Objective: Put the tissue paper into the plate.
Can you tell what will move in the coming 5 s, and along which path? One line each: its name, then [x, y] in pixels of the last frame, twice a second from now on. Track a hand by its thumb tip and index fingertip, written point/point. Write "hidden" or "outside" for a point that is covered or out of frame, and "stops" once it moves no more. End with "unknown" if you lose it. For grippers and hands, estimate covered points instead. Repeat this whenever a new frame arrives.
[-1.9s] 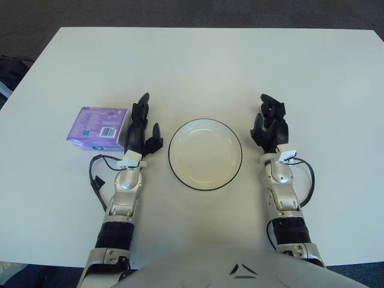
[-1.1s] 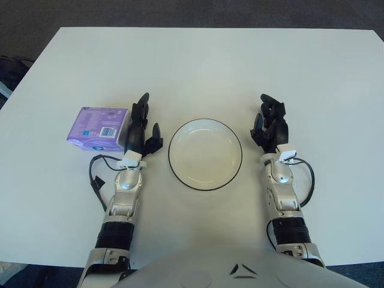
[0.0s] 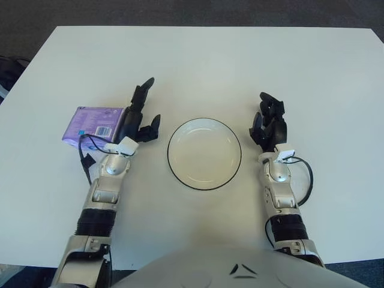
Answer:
left robot hand: [159, 115]/[153, 78] [154, 112]/[154, 68] [148, 108]/[154, 57] [143, 104]/[155, 47] [125, 107]/[145, 62] [115, 115]/[140, 76] [107, 121]/[130, 86] [101, 124]/[119, 88] [96, 128]/[108, 90] [93, 132]/[104, 96] [88, 136]/[101, 99]
right robot hand: [258, 113]/[261, 94] [257, 111]/[260, 92] [256, 110]/[259, 91] [255, 109]/[259, 90] [254, 107]/[257, 89] [253, 107]/[256, 88] stops

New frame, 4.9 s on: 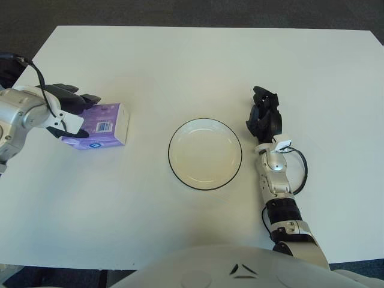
purple tissue pack: [96, 126] [97, 127] [99, 127] [104, 123] [108, 119] [110, 115] [109, 112] [109, 110] [109, 109] [110, 109] [113, 107]
left robot hand: [88, 135]/[100, 99] [88, 138]/[103, 101] [90, 139]/[107, 102] [101, 135]/[115, 99] [110, 130]/[121, 95] [112, 125]/[121, 92] [114, 122]/[120, 92] [115, 119]/[118, 92] [115, 117]/[117, 92] [115, 116]/[117, 91] [118, 115]/[118, 89]
right robot hand: [254, 105]/[254, 88] [254, 105]/[254, 88] [255, 106]/[255, 89] [256, 106]/[256, 89] [257, 106]/[256, 90] [259, 107]/[259, 91] [261, 109]/[261, 93] [263, 111]/[263, 95] [264, 113]/[264, 97] stops

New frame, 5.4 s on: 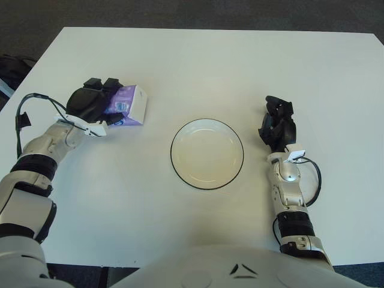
purple tissue pack: [119, 106] [139, 105] [144, 89] [150, 73] [144, 67] [154, 68] [169, 77] [184, 92] [191, 102] [198, 112] [203, 124]
left robot hand: [123, 116]/[123, 87] [142, 118]/[143, 86] [148, 103]/[147, 69] [153, 88]/[151, 51] [148, 81]/[148, 46] [154, 83]/[160, 48] [165, 92]/[179, 58] [176, 105]/[194, 72] [181, 114]/[203, 83] [186, 123]/[211, 93] [189, 133]/[217, 105]
right robot hand: [267, 113]/[267, 97] [266, 112]/[266, 96] [266, 111]/[266, 95] [265, 110]/[265, 94] [266, 110]/[266, 94] [266, 110]/[266, 94] [266, 109]/[267, 94] [266, 108]/[267, 93] stops

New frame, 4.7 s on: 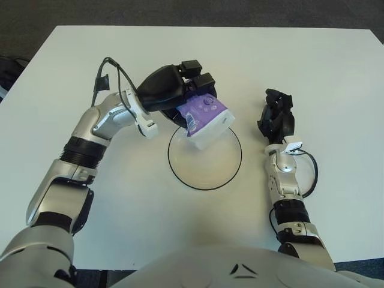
purple tissue pack: [201, 116] [205, 129] [207, 139] [206, 141] [206, 142] [209, 139] [200, 141] [207, 151] stops
left robot hand: [188, 126]/[215, 97] [189, 137]/[218, 110] [189, 146]/[221, 121] [189, 148]/[221, 123] [189, 149]/[222, 124] [192, 149]/[223, 121] [187, 151]/[217, 122] [191, 149]/[227, 113] [189, 145]/[224, 108] [188, 141]/[222, 103] [189, 125]/[218, 77]

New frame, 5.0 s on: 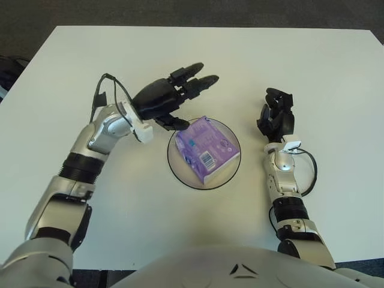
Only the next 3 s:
left robot hand: [189, 125]/[218, 77] [183, 103]/[202, 43] [172, 75]/[166, 23] [165, 83]/[158, 39] [159, 92]/[150, 55] [154, 100]/[144, 69] [155, 106]/[145, 78]

